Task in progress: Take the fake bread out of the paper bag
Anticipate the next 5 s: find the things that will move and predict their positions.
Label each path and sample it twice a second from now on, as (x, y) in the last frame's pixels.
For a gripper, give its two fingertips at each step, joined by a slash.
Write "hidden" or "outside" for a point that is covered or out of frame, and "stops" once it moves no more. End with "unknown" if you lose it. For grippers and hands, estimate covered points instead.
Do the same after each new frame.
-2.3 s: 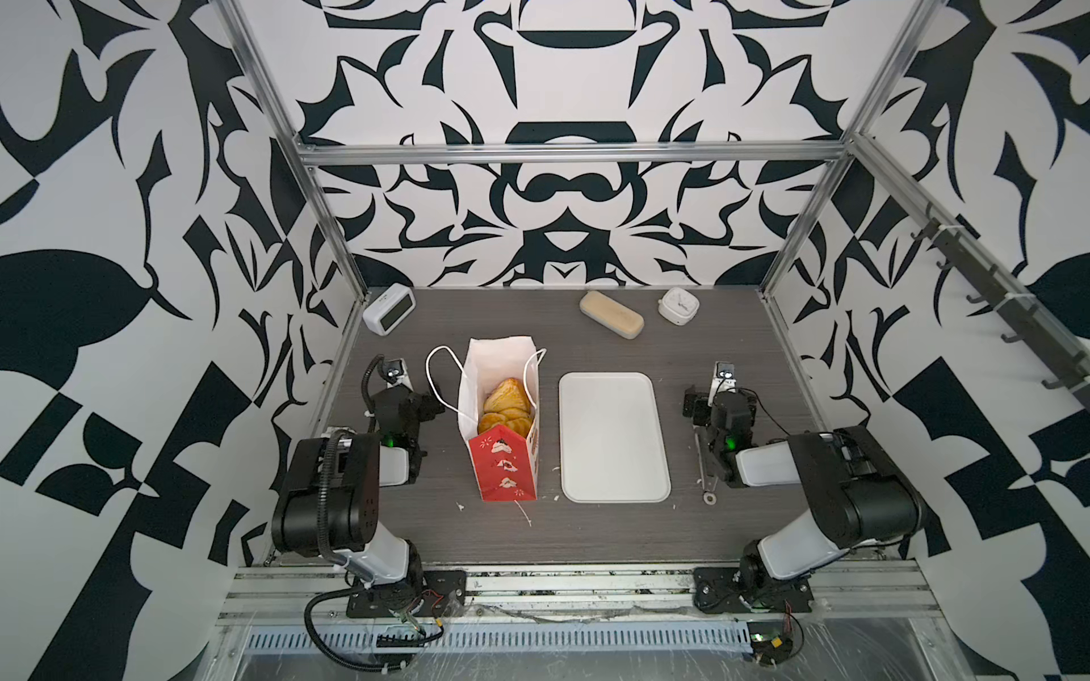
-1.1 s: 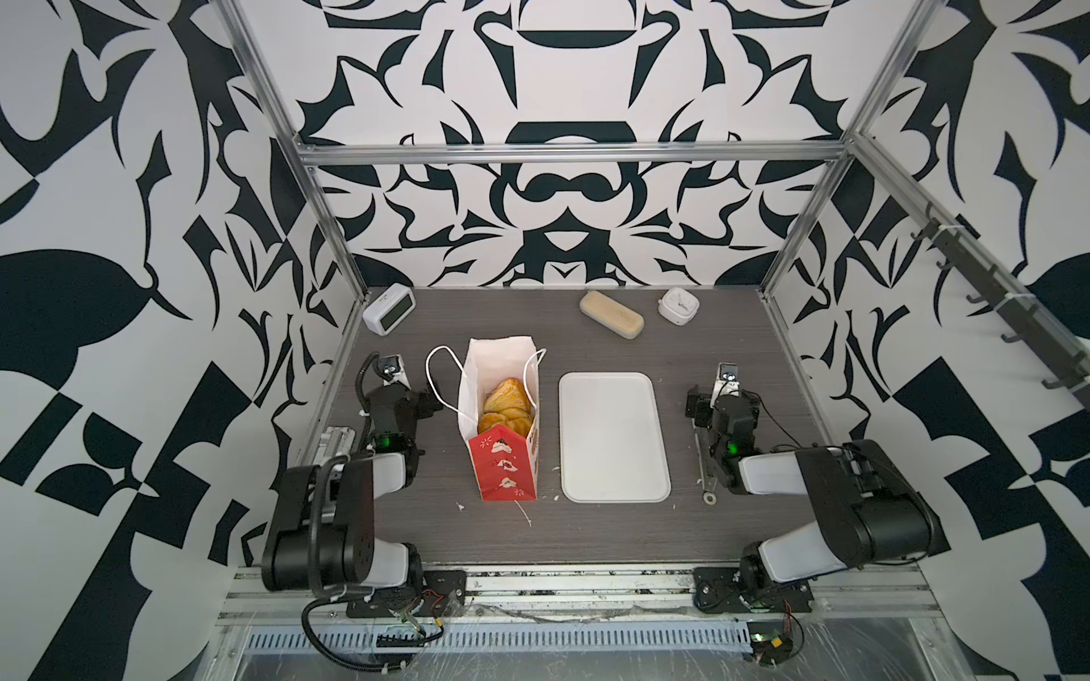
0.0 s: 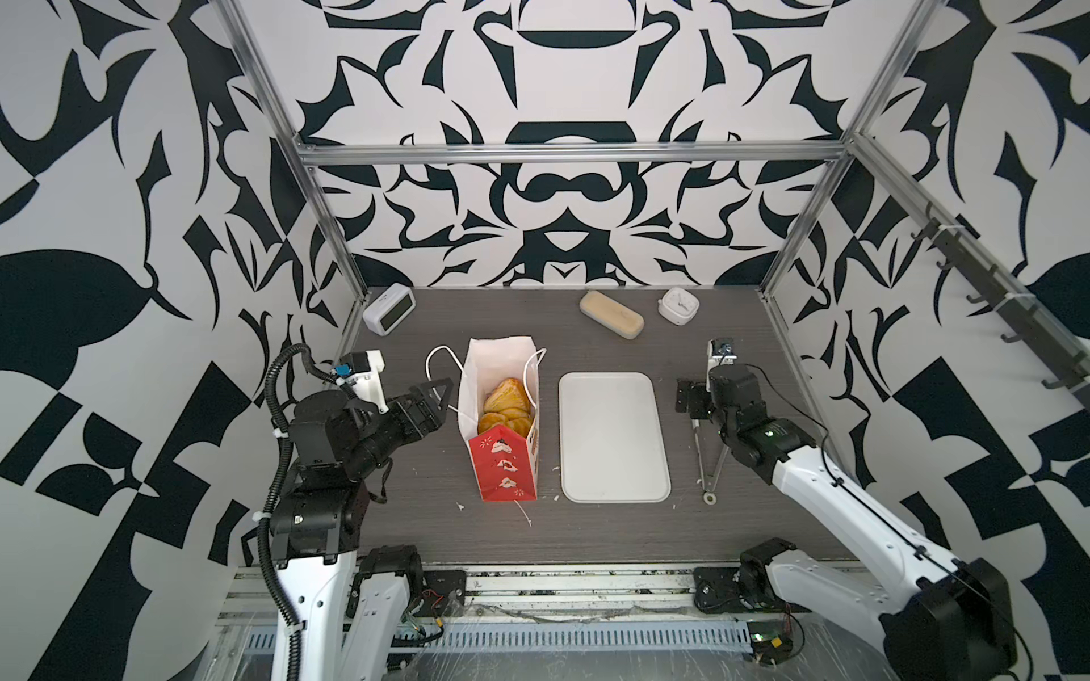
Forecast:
red and white paper bag: (501, 417) (502, 417) (501, 417) (488, 406) (489, 352) (509, 315) (519, 327) (519, 347) (520, 359) (520, 366) (521, 372)
triangular bread: (508, 400) (508, 400) (507, 400) (487, 388) (491, 338) (516, 305) hidden hidden hidden hidden hidden
ring-shaped bagel: (506, 421) (506, 421) (504, 421) (485, 409) (484, 354) hidden hidden hidden hidden hidden hidden
metal tongs: (705, 448) (705, 448) (705, 448) (705, 448) (705, 448) (705, 448) (705, 448) (705, 448) (703, 447) (690, 446) (677, 444)
robot's left gripper: (419, 395)/(451, 382) (451, 395)/(480, 386) (455, 393)/(476, 386) (463, 381)/(464, 380) (461, 312)/(462, 312) (482, 271)/(484, 271) (537, 292)/(538, 292) (555, 336)/(556, 337) (550, 348)/(551, 349) (550, 361)/(551, 361) (550, 363)/(551, 364)
robot's right gripper: (682, 382)/(729, 382) (677, 391)/(724, 392) (675, 396)/(721, 396) (669, 402)/(713, 401) (669, 405)/(712, 403) (677, 409)/(721, 408) (674, 413)/(717, 415) (683, 415)/(730, 422) (689, 444)/(733, 456) (690, 458)/(727, 471) (706, 463)/(711, 464)

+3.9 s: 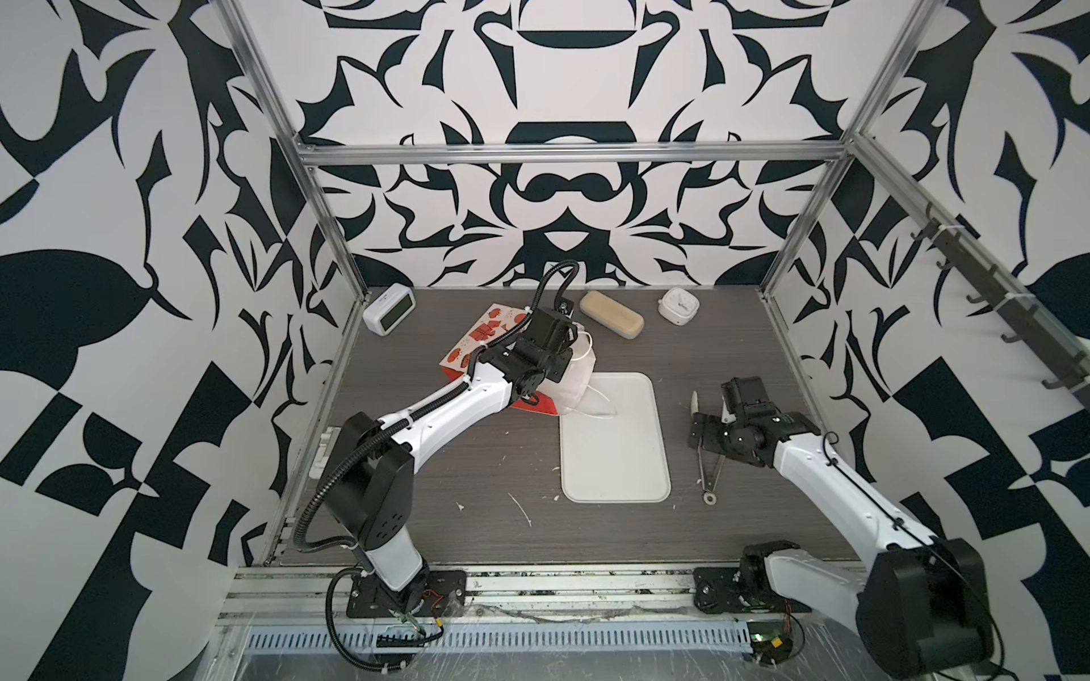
red and white paper bag: (519, 358) (520, 364) (521, 371) (521, 377) stops
metal tongs: (705, 448) (692, 446) (680, 444) (662, 445) (623, 454) (605, 452) (599, 442) (590, 430) (581, 421) (571, 412) (565, 409)
robot's left gripper: (550, 346)/(551, 346) (550, 359)/(551, 360) (550, 363)/(551, 364) (549, 363)/(549, 363) (552, 371)/(553, 372) stops
robot's right gripper: (691, 435)/(736, 448) (688, 455)/(730, 469) (710, 462)/(713, 463) (643, 459)/(649, 457) (615, 489)/(620, 484) (609, 471)/(618, 463) (606, 460)/(616, 451) (597, 437)/(610, 426) (591, 428)/(605, 417) (582, 420)/(596, 410) (578, 421)/(588, 414)

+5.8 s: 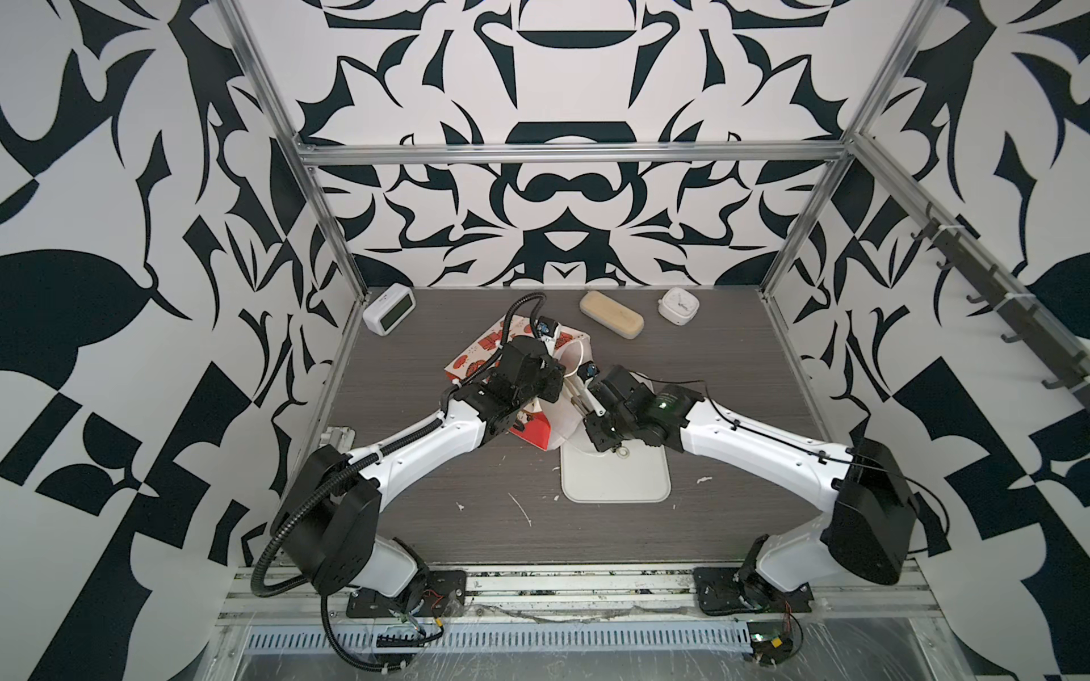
red and white paper bag: (521, 381) (518, 376) (508, 369) (500, 371) stops
triangular bread: hidden (560, 378) (574, 381) (610, 382) (637, 382) (644, 385) (634, 391) (621, 395) stops
metal tongs: (584, 405) (601, 421) (625, 432) (655, 436) (666, 433) (668, 436) (652, 444) (637, 451) (633, 442) stops
robot's left gripper: (555, 361)/(556, 362) (551, 359)/(552, 359) (541, 348)/(542, 348) (532, 349)/(533, 349) (526, 353)/(527, 353) stops
robot's right gripper: (589, 427)/(597, 422) (607, 442)/(616, 437) (635, 455)/(645, 450) (675, 450)/(686, 446) (680, 448)/(690, 443) (678, 453)/(688, 447) (660, 465)/(670, 460) (639, 475)/(656, 466) (631, 456)/(647, 450) (628, 446)/(642, 442) (640, 451)/(654, 448)

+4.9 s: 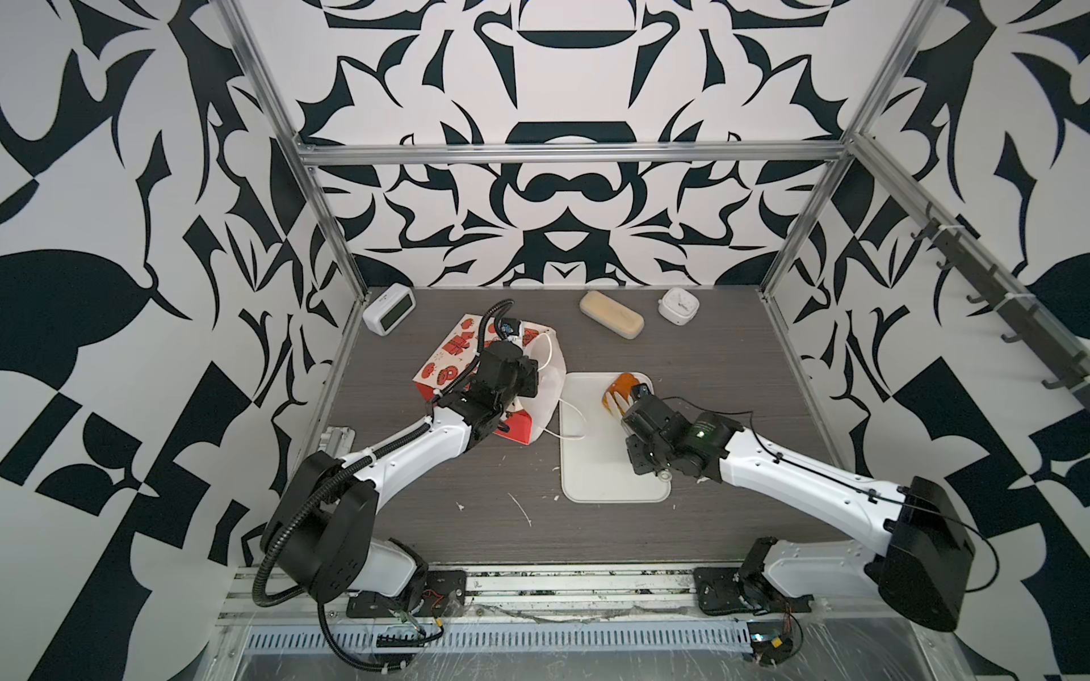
metal tongs: (635, 434) (639, 438) (599, 435) (564, 444) (557, 440) (559, 428) (553, 422) (548, 412) (545, 406) stops
robot's left gripper: (525, 358)/(526, 359) (525, 360)/(526, 360) (530, 361)/(531, 361) (537, 363)/(538, 363) (535, 370)/(536, 371) (536, 374)/(537, 375) stops
robot's right gripper: (636, 449)/(650, 445) (638, 452)/(652, 448) (597, 452)/(610, 447) (560, 463)/(570, 457) (554, 451)/(567, 446) (557, 436)/(571, 433) (547, 435)/(561, 434) (542, 422)/(556, 422) (543, 417)/(557, 419) (545, 413)/(558, 414) (538, 409)/(552, 411)

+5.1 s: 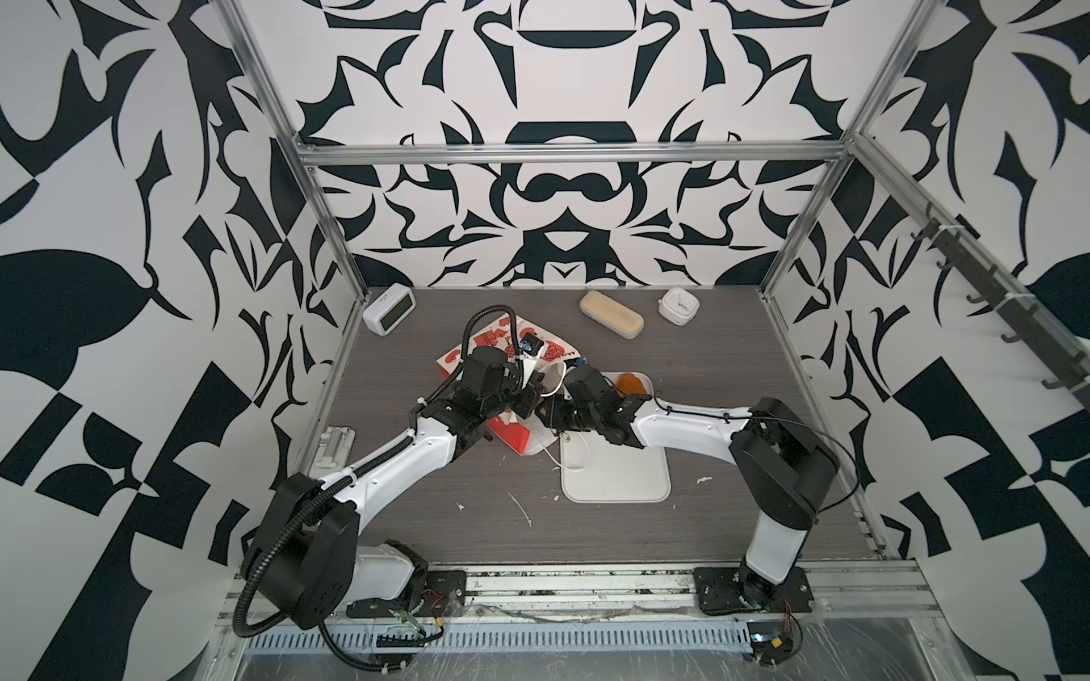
red and white paper bag: (511, 381) (511, 382) (514, 382) (517, 377) (508, 370) (499, 366) (497, 365) (494, 368) stops
metal tongs: (538, 400) (542, 401) (554, 407) (579, 421) (611, 435) (637, 439) (621, 439) (617, 438) (623, 439) (630, 430) (607, 430)
robot's left gripper: (543, 376)/(544, 376) (544, 375)/(545, 376) (547, 376)/(548, 376) (547, 369)/(548, 370) (540, 364)/(541, 365) (523, 351)/(524, 351) (518, 352)/(519, 353) stops
robot's right gripper: (538, 409)/(551, 411) (540, 408)/(550, 409) (552, 418)/(561, 419) (576, 431)/(584, 432) (617, 456)/(625, 455) (638, 458)/(647, 457) (619, 453)/(628, 452) (617, 455)/(625, 455) (626, 462)/(641, 462) (630, 444)/(645, 445) (611, 448)/(622, 448)

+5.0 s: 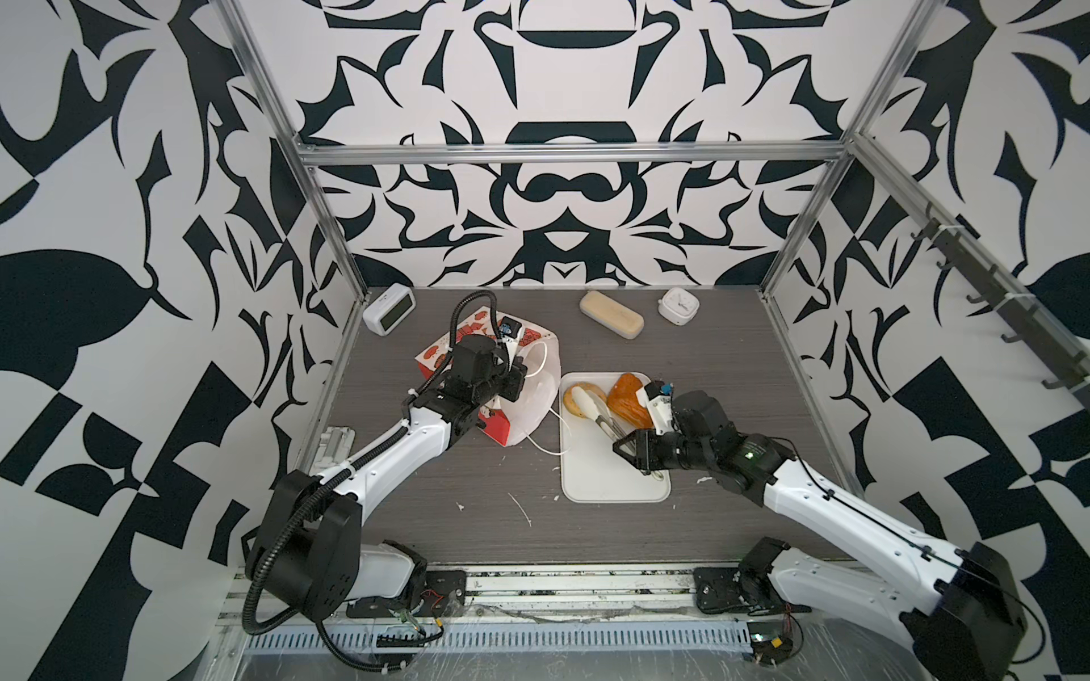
striped yellow bread roll: hidden hidden hidden hidden hidden hidden hidden hidden (548, 379) (566, 378) (616, 411)
metal tongs: (611, 429) (548, 443) (542, 426) (542, 419) (537, 414) (535, 409) (549, 413) (571, 421) (597, 430) (622, 435) (663, 471)
robot's right gripper: (613, 448)/(625, 447) (555, 457)/(565, 454) (544, 442)/(556, 438) (542, 430)/(556, 424) (536, 428)/(549, 421) (533, 420)/(543, 415) (546, 422)/(554, 418) (576, 438)/(584, 434) (599, 453)/(607, 450) (622, 455)/(629, 452) (666, 490)/(674, 491)

